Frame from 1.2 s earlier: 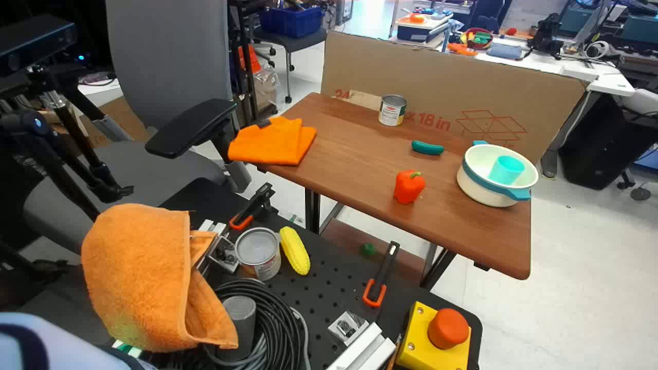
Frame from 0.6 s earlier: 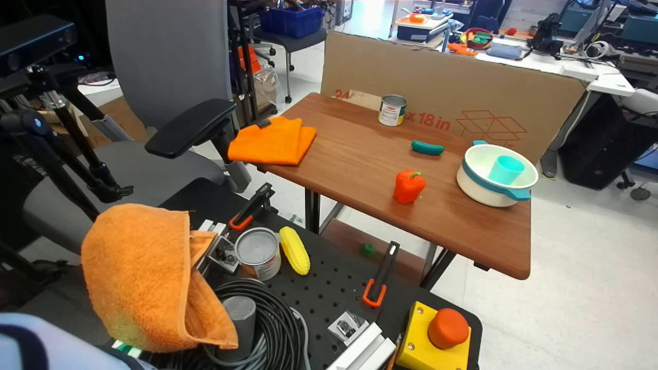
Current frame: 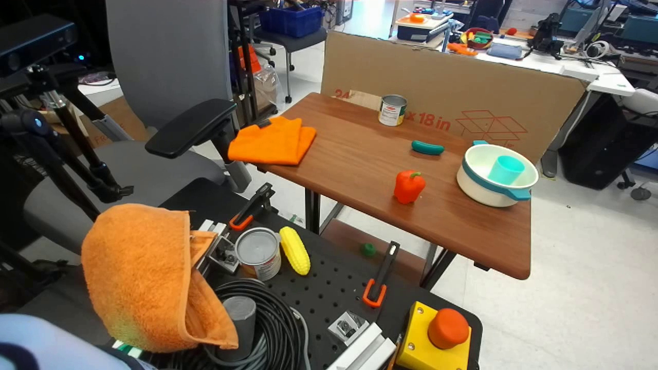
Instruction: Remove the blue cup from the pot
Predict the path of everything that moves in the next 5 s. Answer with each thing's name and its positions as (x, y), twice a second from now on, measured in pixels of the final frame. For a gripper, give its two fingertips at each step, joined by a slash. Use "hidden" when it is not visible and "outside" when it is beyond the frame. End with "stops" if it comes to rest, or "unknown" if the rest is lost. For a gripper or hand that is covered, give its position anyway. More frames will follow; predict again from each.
blue plastic cup: (504, 173) (504, 173) (504, 173) (504, 173) (504, 173) (504, 173) (502, 171) (517, 171) (533, 172) (519, 191) (489, 212)
gripper: outside (614, 73)/(516, 63) (590, 122)/(516, 105) (570, 153)/(509, 137) (554, 171)/(497, 156) (532, 175)/(481, 161) (514, 178)/(488, 170) (538, 168)/(511, 163) (573, 159)/(541, 157) (534, 207)/(503, 201) (502, 222)/(475, 216)

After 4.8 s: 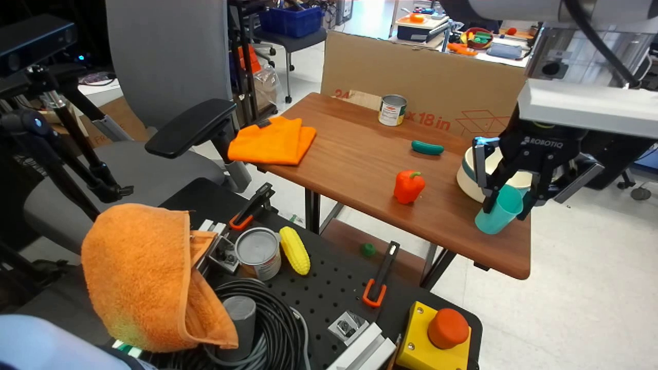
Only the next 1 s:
blue plastic cup: (500, 210) (474, 216) (474, 214)
gripper: (517, 217)/(488, 211) (489, 222)/(463, 217) (504, 223)/(451, 210)

